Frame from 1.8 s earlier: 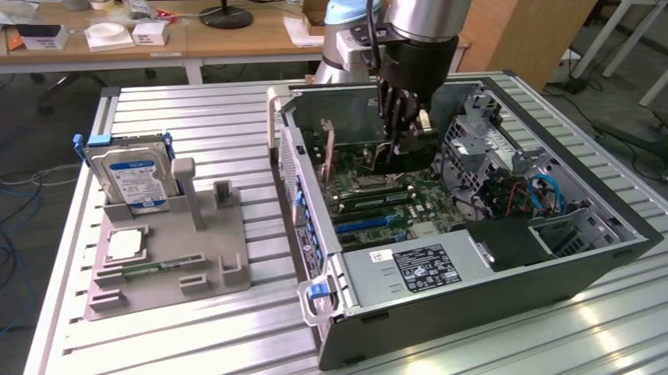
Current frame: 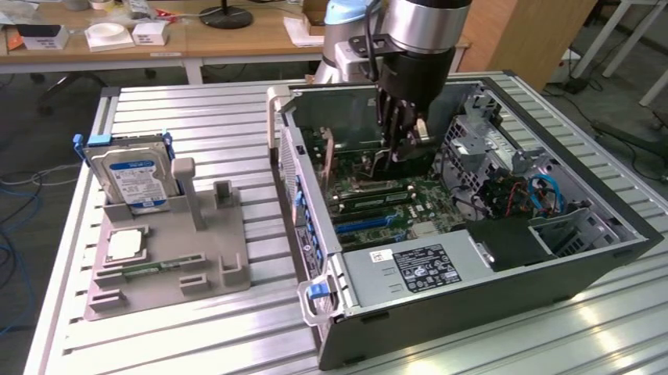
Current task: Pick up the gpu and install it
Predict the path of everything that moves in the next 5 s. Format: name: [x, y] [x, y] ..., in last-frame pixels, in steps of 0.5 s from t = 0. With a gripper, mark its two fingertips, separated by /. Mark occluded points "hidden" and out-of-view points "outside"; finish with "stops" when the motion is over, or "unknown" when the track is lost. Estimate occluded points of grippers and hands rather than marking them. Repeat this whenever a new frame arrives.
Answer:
graphics card: [378, 164] [378, 165] [377, 166] [377, 168] [377, 169] [377, 170] [377, 171] [377, 171] [377, 172] stops
gripper: [387, 163]/[391, 171] [387, 165]/[391, 173] [387, 165]/[391, 173] [386, 167]/[390, 175] [385, 170]/[389, 178] [385, 172]/[389, 180] [385, 172]/[389, 180] [384, 173]/[388, 182] stops

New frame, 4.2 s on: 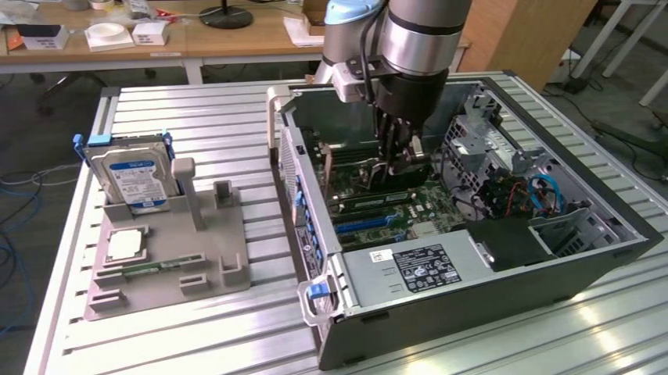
graphics card: [377, 173] [376, 176] [376, 179] [375, 180] [375, 182] [374, 184] [374, 185] [373, 187] [373, 189] stops
gripper: [385, 175]/[389, 183] [385, 177]/[388, 185] [384, 179]/[388, 188] [383, 182]/[387, 190] [383, 183]/[386, 191] [382, 184]/[386, 193] [382, 186]/[386, 194] [382, 188]/[386, 196] [381, 189]/[385, 198] stops

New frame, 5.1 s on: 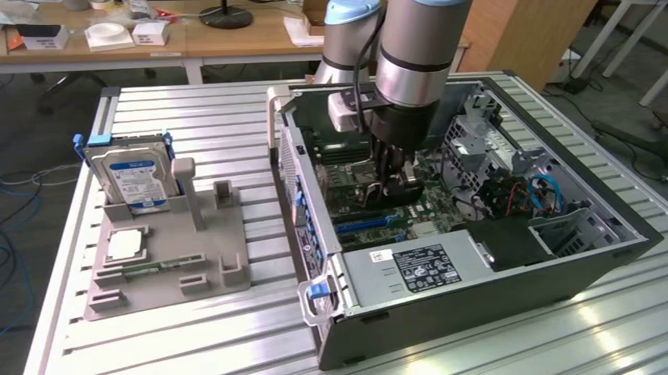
graphics card: [372, 193] [371, 195] [370, 196] [369, 198] [369, 201] [368, 202] stops
gripper: [380, 193]/[383, 202] [379, 196]/[383, 205] [378, 198]/[382, 206] [378, 200]/[381, 208] [377, 202]/[381, 210] [377, 204]/[380, 212] stops

